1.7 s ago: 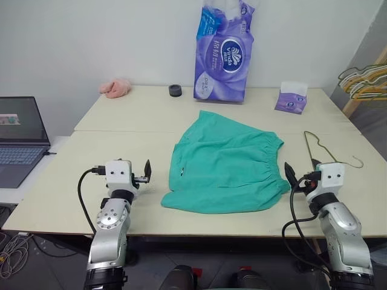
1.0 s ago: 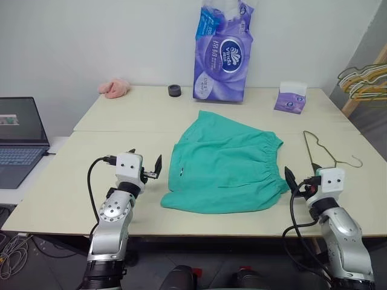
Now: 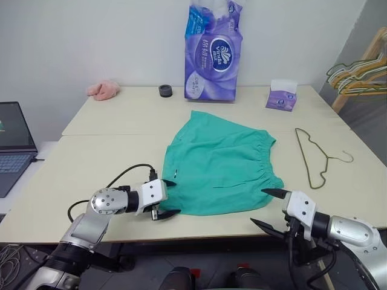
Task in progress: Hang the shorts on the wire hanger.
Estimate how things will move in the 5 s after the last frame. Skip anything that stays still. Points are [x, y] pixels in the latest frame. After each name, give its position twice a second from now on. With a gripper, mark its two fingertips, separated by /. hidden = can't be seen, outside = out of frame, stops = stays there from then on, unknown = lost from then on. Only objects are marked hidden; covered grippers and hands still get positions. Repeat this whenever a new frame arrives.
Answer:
green shorts: [216, 167] [215, 165] [215, 167] [217, 180] [220, 194] [220, 198] [220, 199] [218, 198] [215, 200] stops
olive green wire hanger: [318, 157] [315, 156] [313, 155] [311, 154] [309, 154] [310, 154] [310, 154] [307, 152] [304, 151] [297, 148] [241, 149]
left gripper: [177, 184]/[181, 211] [179, 188]/[181, 199] [180, 195]/[180, 198] [177, 224]/[178, 229] [174, 253]/[175, 260] [188, 233]/[188, 250] [202, 188]/[206, 217] [212, 155]/[219, 183] [214, 154]/[221, 182] [203, 142]/[213, 166] [160, 110]/[176, 126]
right gripper: [250, 218]/[261, 190] [256, 203]/[262, 177] [260, 195]/[262, 174] [268, 209]/[269, 197] [276, 224]/[277, 220] [288, 209]/[292, 196] [304, 181]/[314, 158] [303, 165]/[321, 154] [303, 170]/[312, 161] [299, 170]/[302, 168] [270, 160]/[272, 158]

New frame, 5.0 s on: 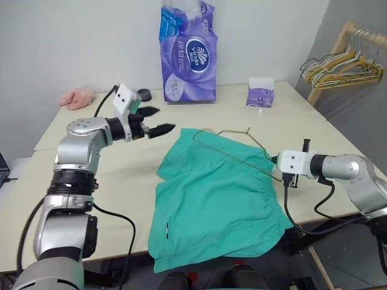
olive green wire hanger: [241, 149] [225, 156] [209, 163] [209, 166] [211, 164] [226, 165] [233, 170] [232, 173] [254, 177] [308, 187] [315, 189]
left gripper: [160, 110]/[176, 126] [171, 145]/[181, 161] [181, 179]/[186, 196] [185, 192]/[185, 195] [188, 189]/[188, 192] [196, 186]/[196, 189] [201, 187]/[201, 191] [204, 182]/[205, 192] [205, 171]/[206, 192] [197, 161]/[201, 185] [199, 155]/[203, 182]
right gripper: [270, 160]/[272, 158] [258, 163]/[258, 160] [245, 165]/[245, 163] [244, 169]/[243, 163] [244, 179]/[242, 160] [252, 183]/[258, 158] [255, 197]/[257, 181] [258, 197]/[258, 194] [275, 208]/[276, 206] [316, 230]/[318, 228] [319, 231]/[320, 228]

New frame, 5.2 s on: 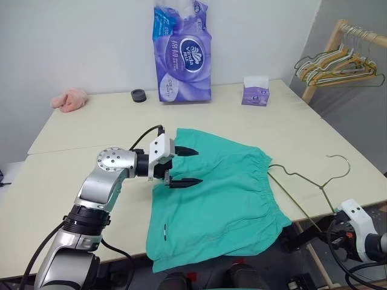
green shorts: [212, 200] [211, 199] [210, 199] [210, 198] [208, 198] [205, 200] [203, 201] [203, 202] [203, 204] stops
olive green wire hanger: [311, 190] [301, 181] [288, 174] [274, 161] [254, 155] [239, 163] [232, 168] [231, 173] [232, 178] [233, 183] [235, 184]
left gripper: [199, 153]/[203, 181] [196, 151]/[201, 178] [196, 150]/[201, 176] [197, 147]/[203, 173] [197, 129]/[205, 155] [199, 139]/[199, 166] [201, 154]/[200, 181] [200, 163]/[202, 183] [202, 173]/[202, 183] [203, 181]/[203, 183] [206, 181]/[206, 183]
right gripper: [314, 228]/[316, 225] [310, 224]/[311, 222] [301, 215]/[302, 213] [285, 196]/[286, 194] [267, 187]/[268, 185] [258, 189]/[259, 187] [255, 189]/[256, 187] [261, 192]/[261, 183] [271, 197]/[272, 176] [287, 198]/[290, 168] [328, 205]/[341, 179]

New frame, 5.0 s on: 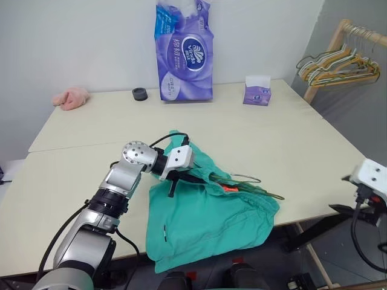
green shorts: [204, 205] [203, 204] [200, 202] [199, 202] [199, 202] [202, 201] [208, 200] [215, 199] [227, 197] stops
olive green wire hanger: [235, 184] [235, 167] [230, 159] [227, 158] [226, 158] [226, 159] [225, 160] [224, 161] [222, 166] [221, 166] [225, 167]
left gripper: [206, 181]/[206, 183] [204, 170]/[204, 172] [200, 165]/[200, 167] [198, 164]/[198, 166] [197, 163]/[197, 166] [197, 164]/[197, 166] [196, 166]/[196, 168] [195, 167]/[195, 170] [191, 175]/[191, 177] [193, 173]/[193, 176] [197, 173]/[197, 176]
right gripper: [328, 205]/[341, 179] [272, 207]/[290, 193] [254, 205]/[268, 197] [263, 210]/[278, 200] [253, 206]/[270, 198] [248, 202]/[263, 197] [261, 194]/[269, 190] [273, 186]/[275, 184] [288, 174]/[289, 171] [264, 171]/[266, 166] [274, 181]/[279, 160]

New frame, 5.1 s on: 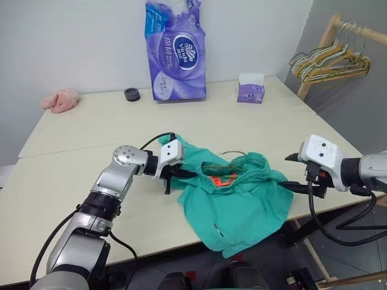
green shorts: [228, 195] [227, 195] [227, 195] [229, 194] [230, 195] [233, 197] [235, 198] [237, 200] [252, 198] [285, 198] [337, 183]
olive green wire hanger: [226, 167] [226, 168] [226, 168] [229, 164] [233, 166] [235, 167] [238, 169] [241, 171] [268, 165] [327, 156] hidden
left gripper: [198, 173]/[198, 176] [198, 173]/[198, 175] [198, 172]/[198, 175] [189, 149]/[200, 169] [186, 156]/[195, 175] [189, 163]/[190, 166] [190, 162]/[193, 170] [191, 161]/[196, 175] [206, 155]/[212, 171] [246, 153]/[252, 171] [290, 137]/[296, 159]
right gripper: [278, 183]/[284, 159] [267, 183]/[271, 168] [256, 183]/[258, 177] [253, 181]/[255, 178] [257, 184]/[258, 182] [261, 187]/[262, 184] [263, 189]/[265, 187] [266, 192]/[267, 190] [284, 193]/[285, 190] [324, 195]/[327, 192] outside

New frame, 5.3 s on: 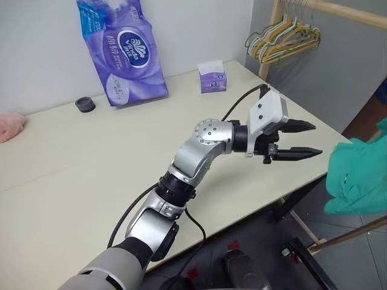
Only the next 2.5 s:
green shorts: [369, 174] [377, 177] [383, 184] [377, 174] hidden hidden
left gripper: [316, 127]/[323, 152] [340, 122]/[345, 149] [365, 118]/[369, 149] [365, 119]/[370, 150] [295, 119]/[307, 140] [179, 116]/[202, 121]

